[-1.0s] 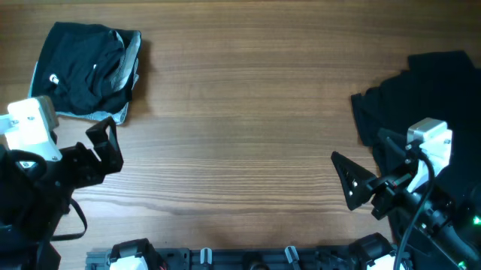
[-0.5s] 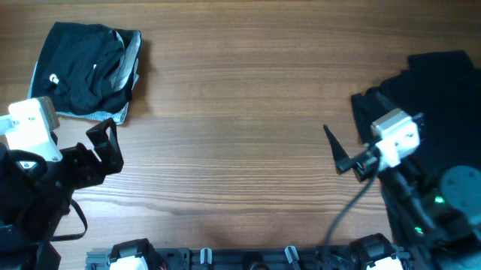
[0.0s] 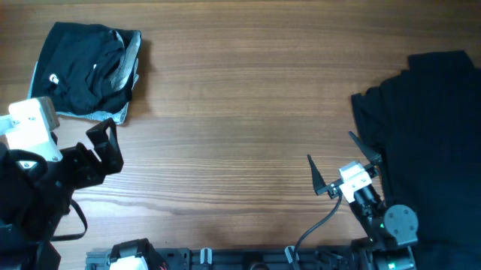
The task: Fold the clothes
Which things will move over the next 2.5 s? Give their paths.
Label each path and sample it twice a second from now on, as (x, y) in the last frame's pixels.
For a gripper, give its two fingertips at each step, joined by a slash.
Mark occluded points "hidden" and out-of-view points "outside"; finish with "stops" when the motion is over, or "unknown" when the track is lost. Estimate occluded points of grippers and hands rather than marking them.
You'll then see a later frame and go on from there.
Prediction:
robot's left gripper: (58, 134)/(113, 122) (58, 134)/(113, 122) (58, 107)/(113, 100) (110, 137)/(152, 138) (121, 143)/(159, 143) (121, 143)/(159, 143)

